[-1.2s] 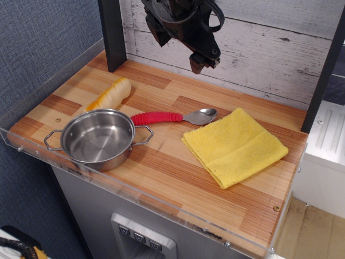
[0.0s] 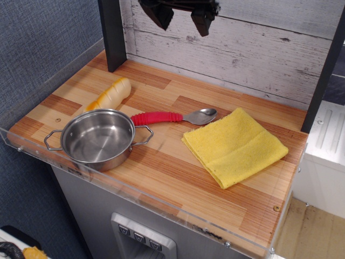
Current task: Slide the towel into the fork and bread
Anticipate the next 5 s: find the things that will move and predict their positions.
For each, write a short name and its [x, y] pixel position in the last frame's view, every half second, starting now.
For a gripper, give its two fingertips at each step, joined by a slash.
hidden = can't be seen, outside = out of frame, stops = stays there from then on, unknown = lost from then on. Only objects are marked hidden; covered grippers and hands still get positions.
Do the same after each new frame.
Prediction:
yellow towel: [234, 147] [234, 147] [234, 147] [234, 147] [234, 147] [236, 146] [238, 137] [223, 123] [188, 107] [162, 98] [156, 100]
red-handled spoon: [174, 117] [174, 117] [174, 117] [174, 117] [174, 117] [174, 117] [173, 115] [168, 109] [146, 98] [121, 92] [116, 91]
toy bread loaf: [108, 98] [108, 98] [108, 98] [108, 98] [108, 98] [108, 98] [108, 98] [108, 98] [106, 97] [100, 97] [95, 97]
black robot gripper: [164, 30]/[204, 36] [185, 59]/[223, 69] [206, 89]/[242, 102] [221, 114]/[255, 130] [216, 130]/[250, 148] [220, 149]/[252, 170] [222, 142]/[254, 161] [207, 128]/[239, 142] [172, 113]/[202, 125] [145, 104]/[174, 113] [137, 105]/[166, 114]

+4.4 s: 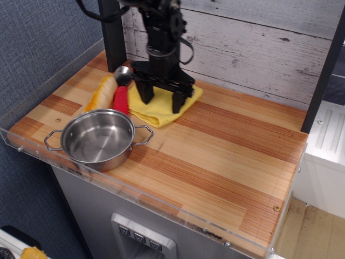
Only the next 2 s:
yellow towel: [163, 98] [157, 99] [151, 100] stops
red-handled spoon: [122, 92] [117, 91] [112, 90] stops
toy bread loaf: [101, 97] [96, 97] [91, 97] stops
black robot gripper: [147, 104]/[176, 113] [139, 104]/[168, 114] [130, 105]/[160, 115] [125, 62]/[158, 72] [122, 28]/[158, 39]

